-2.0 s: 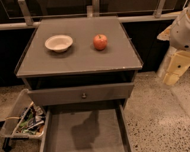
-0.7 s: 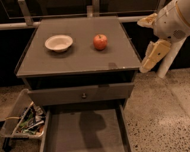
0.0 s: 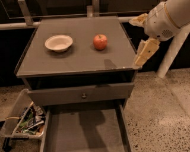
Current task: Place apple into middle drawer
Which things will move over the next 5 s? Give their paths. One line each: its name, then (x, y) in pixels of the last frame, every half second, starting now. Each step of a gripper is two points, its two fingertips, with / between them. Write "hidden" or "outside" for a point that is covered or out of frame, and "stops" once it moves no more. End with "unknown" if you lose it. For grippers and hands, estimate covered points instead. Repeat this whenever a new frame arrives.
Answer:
red apple: (100, 42) (100, 42) (100, 42) (100, 42) (100, 42) (100, 42) (100, 42) (99, 43) (99, 44) (97, 45) (97, 45)
robot gripper with yellow fingers: (129, 22)/(135, 67) (121, 22)/(124, 62) (112, 21)/(112, 58) (106, 25)/(104, 57) (103, 31)/(98, 57) (102, 31)/(95, 55) (101, 30)/(91, 53) (99, 33)/(91, 51) (97, 36)/(91, 49) (94, 38)/(90, 48) (93, 37)/(90, 49)

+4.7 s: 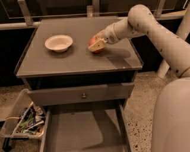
red apple: (96, 45) (97, 44) (102, 44) (110, 43) (118, 47) (121, 59) (122, 68) (120, 79) (116, 89) (112, 99) (110, 102)
robot gripper with yellow fingers: (94, 38)/(89, 49) (93, 37)/(90, 49) (98, 36)/(95, 49) (105, 35)/(102, 49) (112, 37)/(110, 54) (116, 49)/(113, 67) (117, 59)/(114, 76) (116, 69)/(112, 85) (114, 80)/(108, 95) (110, 90)/(104, 105) (109, 93)/(102, 108)

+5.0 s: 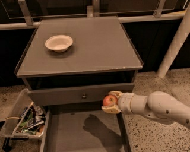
red apple: (110, 102) (106, 106) (103, 111) (101, 115) (100, 116) (99, 117) (98, 118) (96, 121) (95, 125) stops
robot gripper with yellow fingers: (109, 93)/(102, 108) (105, 98)/(98, 113) (103, 103)/(96, 117) (102, 107)/(94, 120) (100, 109)/(94, 122) (99, 110)/(93, 123) (96, 112)/(92, 125) (94, 114)/(91, 128) (93, 118)/(89, 132) stops

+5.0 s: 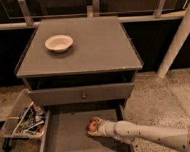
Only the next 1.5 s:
robot gripper with yellow fingers: (93, 118)/(88, 132) (95, 116)/(88, 136) (97, 114)/(88, 139) (98, 112)/(88, 141)

